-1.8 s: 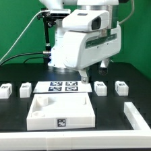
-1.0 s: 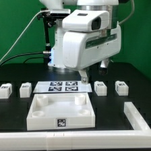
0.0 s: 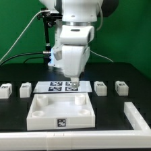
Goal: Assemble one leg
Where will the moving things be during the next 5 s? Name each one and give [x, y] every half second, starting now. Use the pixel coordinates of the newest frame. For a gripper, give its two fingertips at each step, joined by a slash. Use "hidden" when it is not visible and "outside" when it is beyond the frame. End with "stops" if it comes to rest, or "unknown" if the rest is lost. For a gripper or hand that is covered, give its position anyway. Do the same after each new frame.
white square tabletop: [61, 111] [61, 111] [61, 111] [61, 111] [60, 109] [62, 109] [74, 113] [92, 117] [99, 119] stops
gripper: [74, 86]/[78, 78] [74, 89]/[76, 81] [65, 94]/[65, 85] [66, 101]/[66, 91] [65, 98]/[65, 95] [65, 97]/[65, 96] [79, 100]/[78, 99] [95, 105]/[95, 104] [100, 105]/[99, 104] [99, 110]/[97, 101] [100, 107]/[98, 97]

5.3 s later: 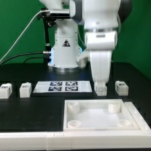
white table leg with tags: [122, 88] [122, 88] [122, 88] [122, 88] [122, 88] [122, 88] [122, 88] [122, 88] [122, 88] [121, 88] [121, 83]
gripper: [102, 89]/[102, 82] [97, 85]/[104, 79] [96, 86]/[115, 82] [116, 84]/[136, 81] [114, 84]/[133, 81] [113, 83]/[133, 82] [113, 89]/[132, 87] [114, 90]/[133, 89] [115, 90]/[128, 90] [117, 90]/[125, 90] [116, 71]/[125, 71]

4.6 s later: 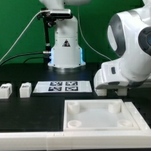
white table leg with tags: [121, 88] [121, 81] [120, 74] [118, 72] [115, 73] [113, 76] [114, 80] [115, 84] [114, 91] [114, 97] [119, 100]
gripper: [117, 90]/[125, 89] [116, 67]/[125, 67] [119, 71]/[128, 70] [114, 69]/[124, 67] [111, 70]/[120, 69] [109, 71]/[120, 70] [110, 78]/[121, 76] [104, 79]/[115, 78] [112, 87]/[124, 86] [108, 93]/[121, 91] [109, 97]/[122, 94]

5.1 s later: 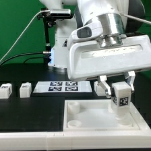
white table leg with tags: [121, 101] [120, 102] [129, 103] [129, 104] [127, 104] [126, 105] [126, 107] [126, 108] [124, 108] stops
gripper: [112, 97]/[125, 94] [113, 97]/[126, 95] [123, 99]/[135, 97] [122, 98]/[135, 96] [120, 99]/[133, 97] [120, 99]/[133, 97] [118, 102]/[130, 100] [121, 104]/[134, 102] [114, 106]/[140, 101] [111, 103]/[138, 98] [116, 103]/[142, 96]

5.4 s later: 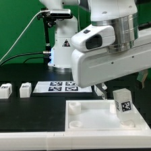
white table leg with tags: [125, 108] [125, 108] [125, 108] [125, 108] [125, 108] [127, 108] stops
gripper: [109, 99]/[136, 90] [109, 100]/[136, 92] [111, 102]/[139, 94] [119, 101]/[132, 97] [118, 101]/[131, 100] [124, 99]/[135, 101] [122, 98]/[140, 103] [118, 102]/[148, 102] [115, 101]/[142, 94] [114, 100]/[140, 93] [118, 100]/[136, 95]

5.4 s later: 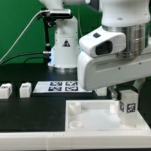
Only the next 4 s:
gripper: [119, 99]/[132, 96] [119, 98]/[133, 98] [127, 97]/[138, 100] [125, 96]/[144, 102] [115, 98]/[145, 99] [118, 102]/[145, 95] [122, 101]/[148, 95] [119, 102]/[143, 97] [123, 102]/[139, 98]

